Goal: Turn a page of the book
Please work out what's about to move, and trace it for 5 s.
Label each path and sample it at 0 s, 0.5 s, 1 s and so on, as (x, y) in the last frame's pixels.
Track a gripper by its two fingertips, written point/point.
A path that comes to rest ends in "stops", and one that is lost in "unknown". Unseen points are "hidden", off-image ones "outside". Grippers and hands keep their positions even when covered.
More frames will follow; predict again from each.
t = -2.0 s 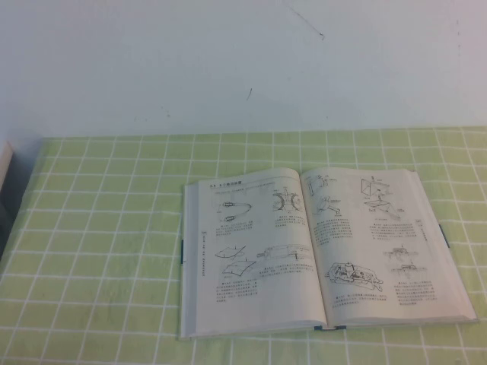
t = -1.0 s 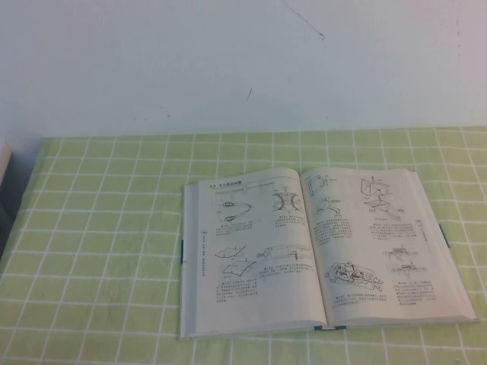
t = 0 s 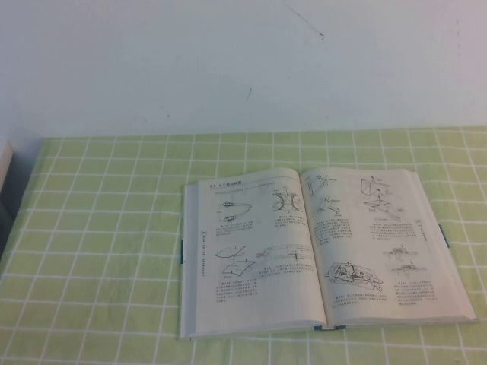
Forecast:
robot's left gripper: outside outside outside (32, 209)/(33, 209) (157, 175)/(157, 175) (229, 205)/(229, 205) (241, 243)/(241, 243) stops
robot's right gripper: outside outside outside outside outside (484, 206)/(484, 205) (435, 216)/(461, 210) (415, 237)/(441, 235) (403, 233)/(427, 231) (397, 229)/(421, 230) (385, 226)/(409, 228)

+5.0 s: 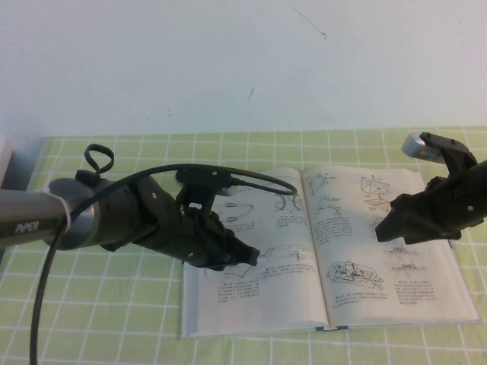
printed book page: (379, 244) (379, 244) (379, 244) (379, 244) (373, 240) (360, 234) (351, 232) (346, 231) stops
robot's left gripper: (242, 243)/(242, 243) (241, 218)/(242, 218) (257, 199)/(257, 199) (267, 221)/(267, 221) (267, 221)/(267, 221) (267, 221)/(267, 221) (266, 202)/(266, 202) (295, 179)/(295, 179) (404, 202)/(404, 202) (418, 257)/(418, 257) (429, 262)/(429, 262)
robot's right gripper: (385, 226)/(409, 228) (412, 220)/(427, 218) (406, 231)/(434, 229) (406, 228)/(434, 227) (397, 228)/(425, 230) (383, 220)/(408, 224) (369, 225)/(392, 231) (360, 218)/(382, 226) stops

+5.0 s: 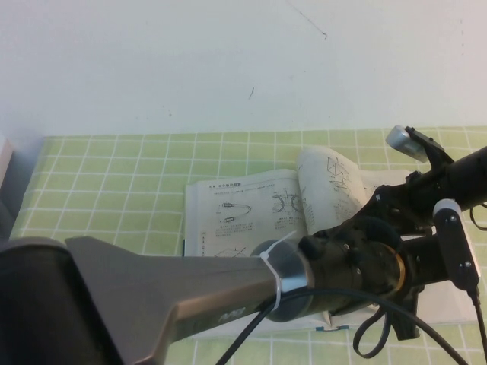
open hardcover book: (321, 251) (321, 251) (321, 251) (321, 251) (321, 251) (321, 251) (321, 251) (312, 247) (303, 242) stops
printed book page: (345, 231) (345, 231) (347, 229) (348, 229) (348, 229) (348, 229) (346, 230) (336, 227) (321, 217) (263, 211) (247, 225)
robot's left gripper: (429, 262)/(429, 262) (413, 280)/(413, 280) (409, 283)/(409, 283) (405, 286)/(405, 286) (405, 286)/(405, 286) (405, 287)/(405, 287) (399, 283)/(399, 283) (362, 272)/(362, 272) (330, 257)/(330, 257) (275, 243)/(275, 243) (220, 183)/(220, 183)
robot's right gripper: (359, 220)/(380, 225) (358, 222)/(379, 227) (364, 226)/(385, 228) (374, 226)/(396, 227) (394, 222)/(405, 221) (402, 211)/(402, 211) (397, 216)/(397, 216) (395, 216)/(395, 216) (391, 219)/(391, 219) stops

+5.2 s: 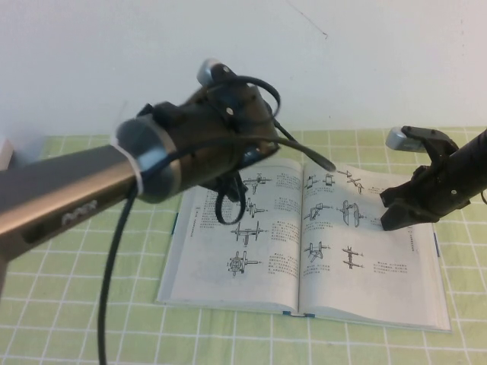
robot's left gripper: (189, 157)/(189, 157) (119, 85)/(119, 85) (41, 171)/(41, 171) (17, 240)/(18, 240) (34, 290)/(34, 290) (39, 315)/(39, 315) (39, 315)/(39, 315) (39, 315)/(39, 315) (39, 315)/(39, 315) (39, 315)/(39, 315) (6, 342)/(6, 342)
robot's right gripper: (393, 220)/(393, 220) (417, 153)/(417, 153) outside outside outside outside outside outside outside stops

